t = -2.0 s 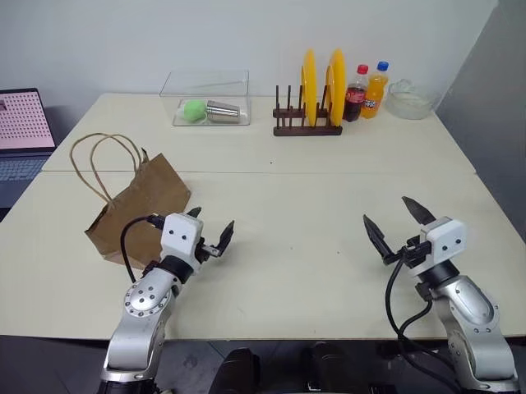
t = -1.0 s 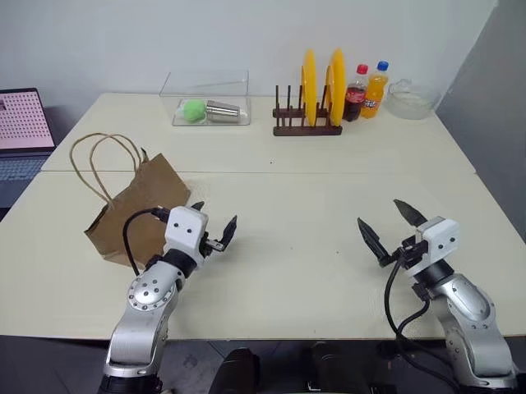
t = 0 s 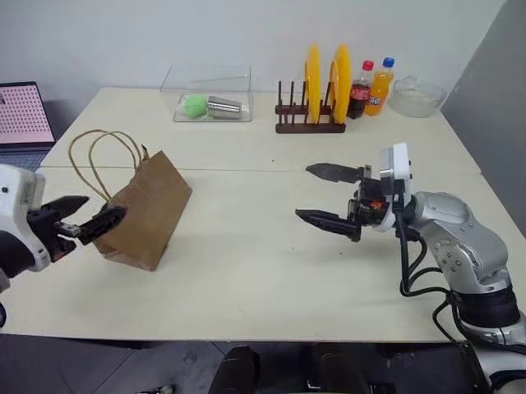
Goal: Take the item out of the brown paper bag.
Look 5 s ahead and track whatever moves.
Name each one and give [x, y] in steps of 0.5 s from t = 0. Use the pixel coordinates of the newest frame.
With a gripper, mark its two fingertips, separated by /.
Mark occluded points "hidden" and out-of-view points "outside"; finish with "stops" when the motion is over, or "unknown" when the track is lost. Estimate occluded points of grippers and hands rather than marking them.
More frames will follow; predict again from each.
brown paper bag: [141, 209] [140, 210] [142, 204] [165, 189] [244, 167] [284, 176] [291, 181] [286, 179] [281, 178] stops
left gripper: [90, 198]/[127, 209] [112, 198]/[134, 204] [135, 191]/[139, 193] [154, 167]/[157, 169] [235, 143]/[238, 146] [277, 152]/[280, 156] [287, 154]/[289, 166] [274, 150]/[275, 173] [237, 155]/[244, 180] [225, 184]/[244, 209] [225, 209]/[247, 231]
right gripper: [295, 211]/[306, 168] [296, 225]/[302, 176] [299, 239]/[301, 187] [302, 245]/[308, 195] [307, 234]/[331, 195] [311, 235]/[344, 201] [313, 229]/[350, 199] [312, 212]/[349, 182] [316, 177]/[349, 145] [321, 126]/[337, 106] [311, 136]/[315, 131]

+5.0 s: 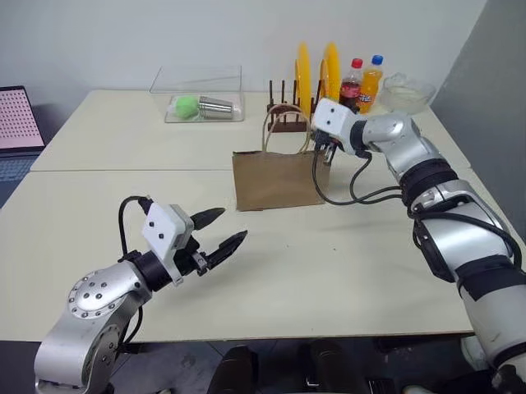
brown paper bag: [281, 178] [285, 187] [293, 217] [297, 229] [297, 229] [298, 227] [300, 225] [298, 231] stops
left gripper: [225, 209]/[247, 231] [229, 223]/[249, 248] [236, 234]/[250, 271] [258, 245]/[263, 290] [302, 259]/[293, 305] [309, 270]/[302, 296] [312, 284]/[310, 287] [310, 290]/[309, 294] [307, 286]/[300, 307] [310, 293]/[304, 312] [320, 302]/[318, 306]
right gripper: [311, 136]/[315, 131] [316, 182]/[319, 178] [318, 216]/[319, 212] [335, 259]/[338, 246] [357, 309]/[367, 280] [360, 311]/[370, 281] [359, 312]/[369, 282] [353, 314]/[362, 283] [350, 317]/[359, 286] [349, 326]/[357, 294] [349, 325]/[358, 293]

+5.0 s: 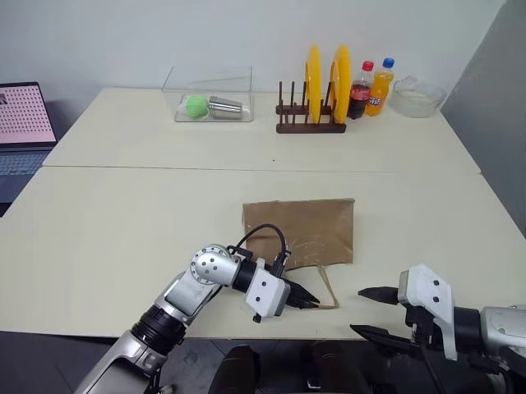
brown paper bag: [298, 236] [298, 230] [298, 229] [298, 217] [297, 209] [296, 207] [298, 206] [297, 209] [295, 207] [292, 202] [287, 197]
white bottle with blue label: hidden hidden hidden [302, 213] [300, 210] [300, 209] [301, 209] [300, 213] [294, 210] [282, 200] [284, 111]
left gripper: [320, 302]/[318, 306] [324, 244]/[323, 248] [320, 236]/[319, 240] [317, 179]/[317, 183] [317, 136]/[316, 140] [323, 137]/[321, 140] [325, 136]/[324, 139] [325, 135]/[324, 138] [318, 133]/[317, 137] [300, 130]/[300, 134] [292, 132]/[293, 136]
right gripper: [349, 325]/[358, 293] [345, 325]/[352, 290] [319, 320]/[322, 286] [311, 305]/[312, 293] [306, 288]/[307, 278] [300, 259]/[304, 235] [287, 236]/[293, 206] [288, 236]/[292, 205] [286, 226]/[290, 200] [279, 216]/[285, 187] [280, 142]/[299, 89]

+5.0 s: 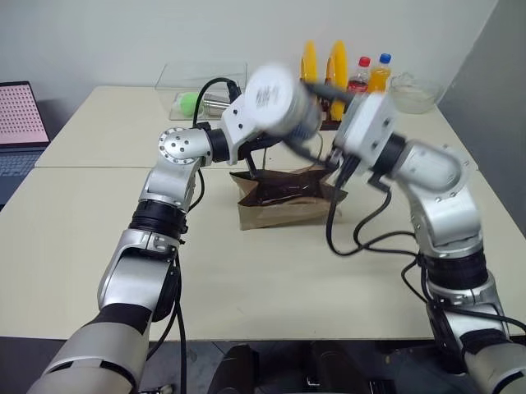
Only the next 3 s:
white bottle with blue label: [284, 104] [374, 165] [382, 188] [383, 195] stops
left gripper: [292, 132]/[293, 136] [289, 133]/[290, 136] [291, 134]/[292, 138] [292, 137]/[293, 140] [289, 130]/[291, 134] [260, 113]/[275, 141] [198, 153]/[226, 166]
right gripper: [280, 136]/[300, 81] [366, 178]/[375, 153] [378, 195]/[387, 169] [382, 197]/[392, 163] [337, 207]/[363, 169] [320, 192]/[354, 160] [334, 176]/[376, 154]

